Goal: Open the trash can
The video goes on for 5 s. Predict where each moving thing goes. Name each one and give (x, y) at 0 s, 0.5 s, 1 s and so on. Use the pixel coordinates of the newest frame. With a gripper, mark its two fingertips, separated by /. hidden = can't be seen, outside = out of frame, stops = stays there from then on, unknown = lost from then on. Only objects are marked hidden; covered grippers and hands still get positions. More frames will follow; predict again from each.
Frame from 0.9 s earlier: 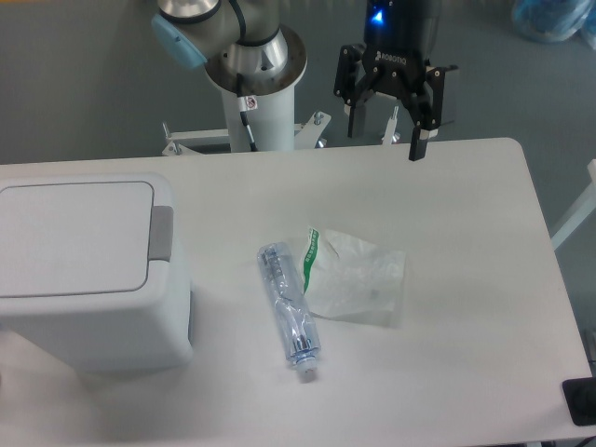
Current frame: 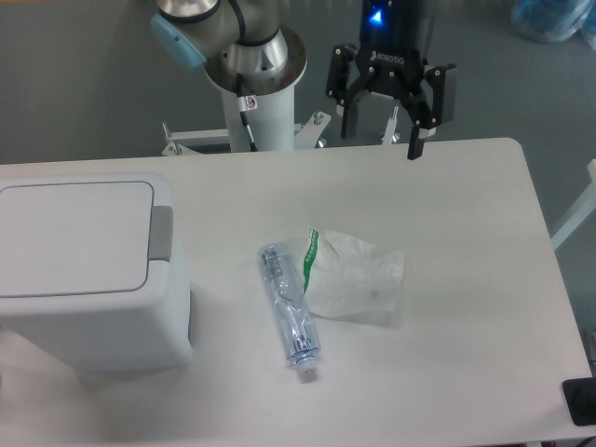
gripper: (413, 151)/(352, 136) (380, 160)/(314, 144) (340, 176)/(266, 165) (287, 211)/(217, 193) (262, 235)/(192, 216) (252, 251)/(185, 233) (243, 253)/(177, 235) stops

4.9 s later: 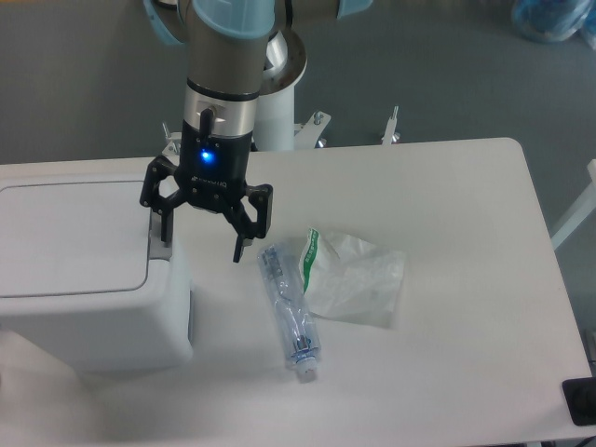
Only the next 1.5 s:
white trash can lid: (73, 238) (6, 228) stops
gripper: (243, 257)/(178, 240) (244, 257)/(178, 240) (243, 254)/(174, 238) (266, 262)/(191, 247)

